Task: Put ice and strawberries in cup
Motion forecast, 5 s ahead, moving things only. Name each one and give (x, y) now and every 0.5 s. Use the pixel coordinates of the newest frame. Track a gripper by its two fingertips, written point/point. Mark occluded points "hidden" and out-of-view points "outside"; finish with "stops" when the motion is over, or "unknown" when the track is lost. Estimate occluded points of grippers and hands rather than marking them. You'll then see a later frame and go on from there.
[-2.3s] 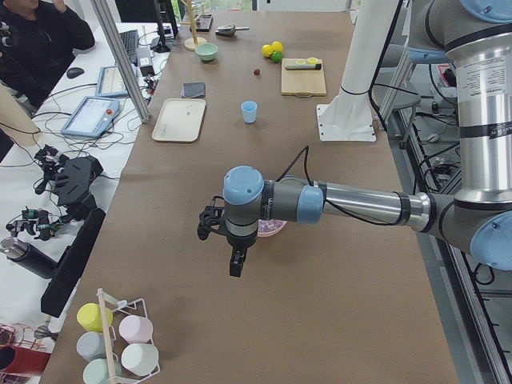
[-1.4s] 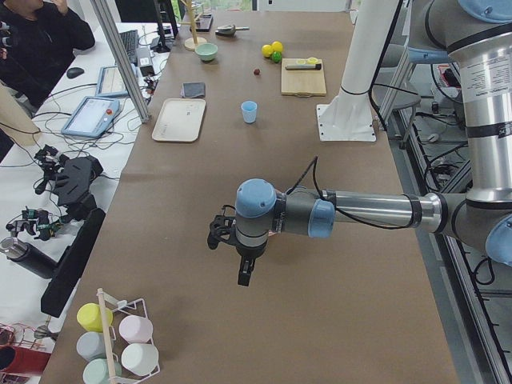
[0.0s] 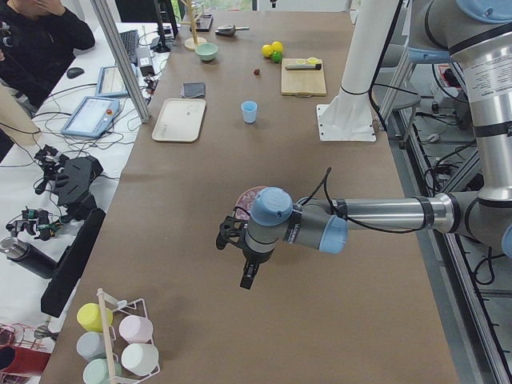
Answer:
robot's left gripper: (245, 282)/(254, 255) (244, 280)/(253, 254) (243, 279)/(254, 252) (244, 278)/(255, 252) (245, 271)/(256, 245) (243, 260)/(256, 237) (243, 239)/(259, 220) (243, 218)/(260, 203) (243, 212)/(259, 199) (247, 210)/(260, 200) (248, 212)/(260, 204)

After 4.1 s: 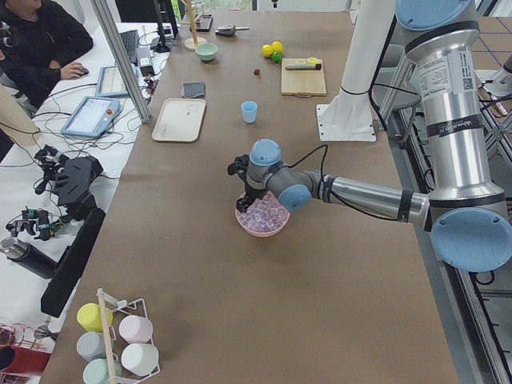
clear ice cube: (260, 216) (260, 216) (260, 216) (260, 216) (260, 216) (260, 216) (259, 210) (254, 199) (251, 171) (250, 134) (249, 107)
robot's left gripper: (244, 211)/(259, 199) (248, 210)/(261, 201) (248, 213)/(260, 205) (249, 219)/(260, 211) (250, 219)/(261, 212) (253, 217)/(260, 212) (253, 210)/(258, 208) (248, 195)/(252, 192) (238, 164)/(242, 161) (241, 128)/(244, 125) (245, 107)/(247, 104)

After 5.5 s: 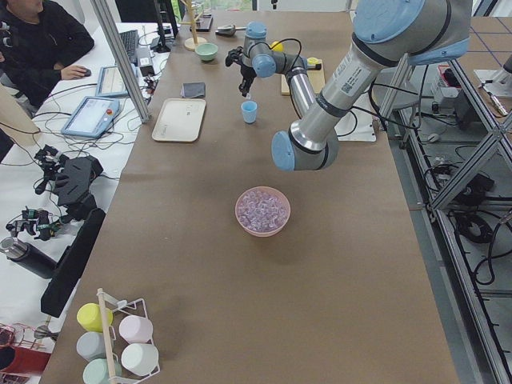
robot's left gripper: (244, 97)/(246, 95) (242, 101)/(244, 99) (240, 104)/(244, 100) (230, 118)/(239, 107) (215, 151)/(229, 140) (216, 182)/(232, 169) (231, 212)/(246, 197) (244, 217)/(259, 206) (254, 216)/(267, 208) (259, 223)/(271, 215) (262, 227)/(274, 219)

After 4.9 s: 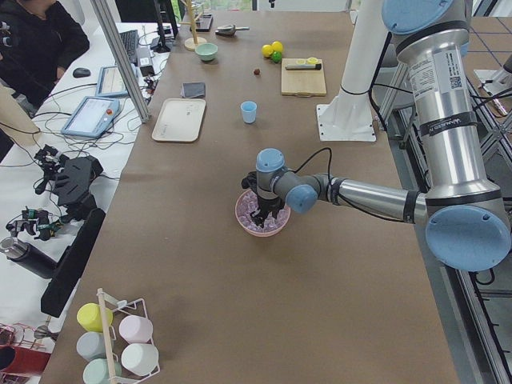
clear ice cube: (274, 226) (274, 226) (274, 226) (274, 225) (272, 220) (269, 214) (254, 178) (243, 144) (245, 128) (247, 111) (248, 101)
robot's left gripper: (261, 227)/(273, 219) (264, 228)/(276, 220) (267, 232)/(278, 224) (269, 231)/(277, 226) (273, 226)/(277, 222) (266, 216)/(271, 213) (244, 188)/(248, 185) (241, 137)/(244, 133) (247, 110)/(248, 107) (245, 100)/(247, 97) (244, 104)/(247, 99)

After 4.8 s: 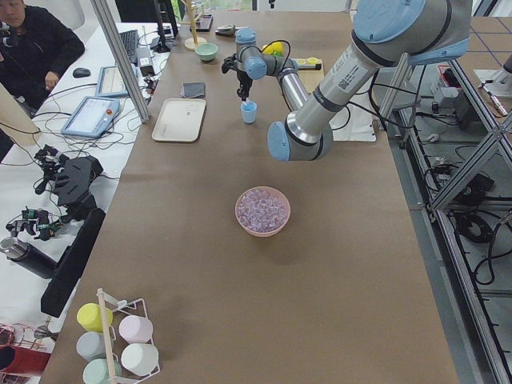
robot's left gripper: (244, 102)/(246, 99) (242, 105)/(249, 94) (233, 119)/(243, 108) (228, 147)/(240, 136) (239, 191)/(251, 176) (245, 211)/(257, 194) (255, 225)/(261, 205) (263, 225)/(266, 205) (268, 224)/(273, 205) (273, 223)/(279, 206) (276, 226)/(282, 211)

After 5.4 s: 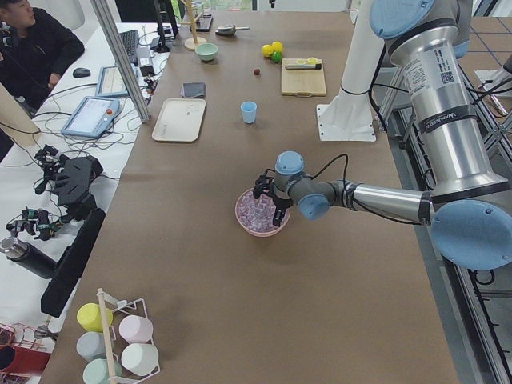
clear ice cube: hidden hidden (283, 217) (280, 215) (274, 211) (269, 208) (269, 207) (264, 203) (256, 195) (245, 166) (234, 139)
robot's left gripper: (277, 225)/(282, 211) (277, 225)/(282, 212) (277, 223)/(281, 213) (279, 219)/(283, 208) (272, 215)/(276, 204) (263, 212)/(268, 202) (263, 212)/(267, 202) (260, 210)/(265, 199) (251, 200)/(256, 190) (240, 178)/(245, 169) (230, 136)/(235, 128)

